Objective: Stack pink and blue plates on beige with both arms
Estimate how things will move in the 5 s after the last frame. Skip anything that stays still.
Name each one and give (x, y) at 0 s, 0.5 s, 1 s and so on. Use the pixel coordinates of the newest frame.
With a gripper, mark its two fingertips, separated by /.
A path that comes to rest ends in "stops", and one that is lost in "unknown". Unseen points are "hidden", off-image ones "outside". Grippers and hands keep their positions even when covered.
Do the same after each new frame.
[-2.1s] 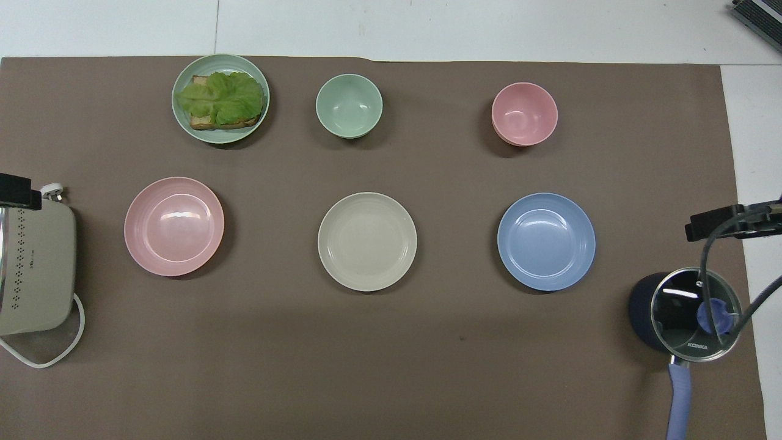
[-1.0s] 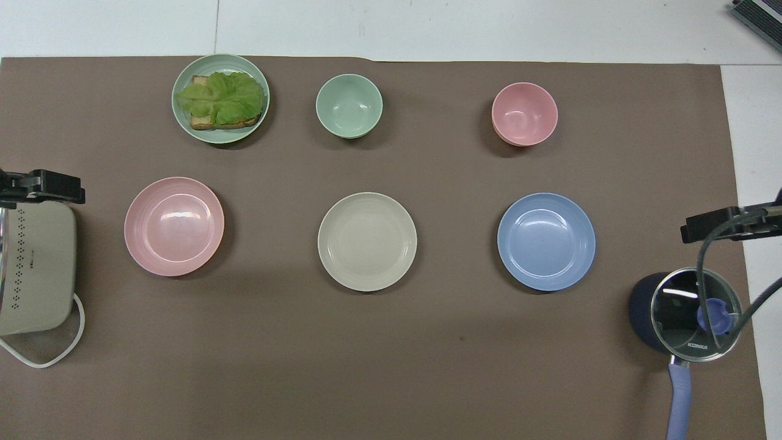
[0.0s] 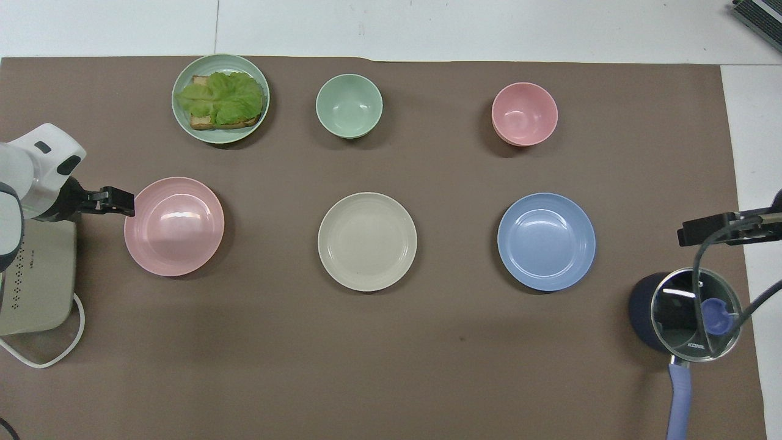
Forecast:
pink plate: (174, 226) (174, 226) (174, 226) (174, 226) (174, 226) (181, 221) (225, 210) (291, 213) (344, 228) (366, 241) (367, 242)
robot's left gripper: (128, 209)/(78, 215) (135, 223)/(89, 231) (146, 232)/(101, 242) (139, 240)/(119, 244) (129, 242)/(125, 243) (126, 230)/(123, 231) (188, 225)/(185, 226) (246, 224)/(243, 226) (301, 243)/(299, 244) (322, 257)/(320, 258) (324, 256)/(318, 259)

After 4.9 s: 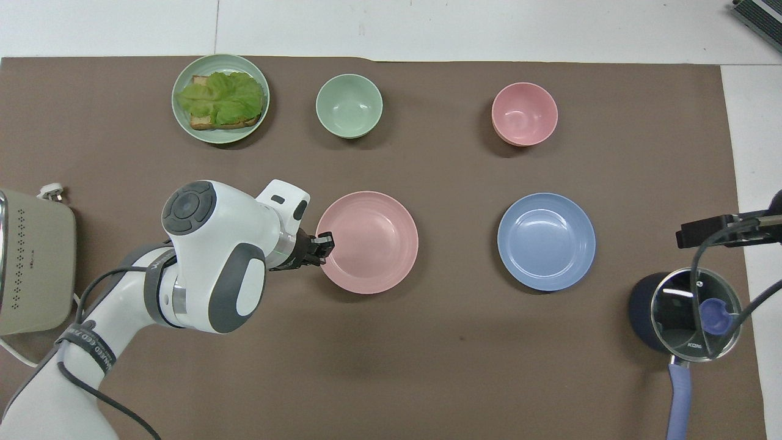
blue plate: (546, 241) (546, 241) (546, 241) (546, 241) (546, 241) (546, 241) (546, 241) (552, 255) (553, 228) (433, 211) (388, 214)
robot's left gripper: (324, 257)/(319, 259) (333, 249)/(303, 261) (284, 217)/(240, 233) (170, 194)/(116, 203) (123, 189)/(62, 195) (92, 192)/(24, 198) (83, 196)/(13, 203) (81, 196)/(11, 202) (72, 198)/(2, 206) stops
robot's right gripper: (752, 234)/(683, 239) (747, 231)/(679, 236) (687, 214)/(629, 219) (624, 214)/(579, 220) (624, 233)/(583, 242) (611, 240)/(585, 246) (598, 242)/(595, 243) (611, 222)/(609, 222) (579, 211)/(577, 211) (487, 213)/(485, 213) (435, 225)/(433, 225)

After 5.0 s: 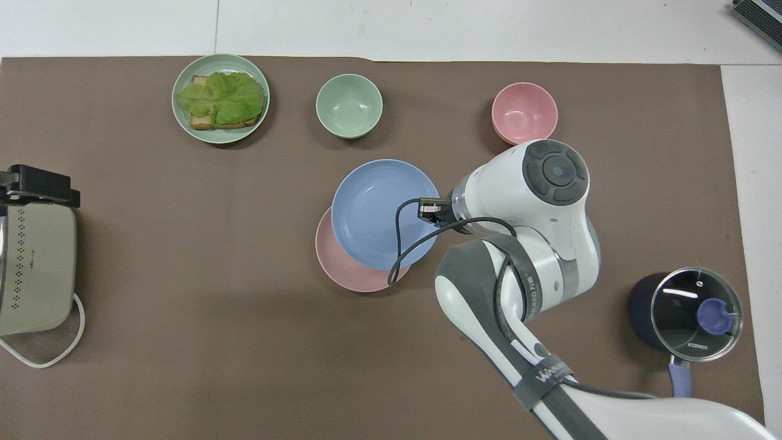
blue plate: (386, 214) (380, 223) (372, 229) stops
robot's right gripper: (435, 225)/(433, 225) (432, 230)/(429, 230) (425, 238)/(423, 237) (427, 240)/(422, 239) (444, 234)/(407, 229) (498, 201)/(451, 194) (583, 189)/(531, 186) (666, 199)/(605, 194) (720, 203)/(651, 197) (746, 213)/(675, 210) (746, 214)/(675, 214)

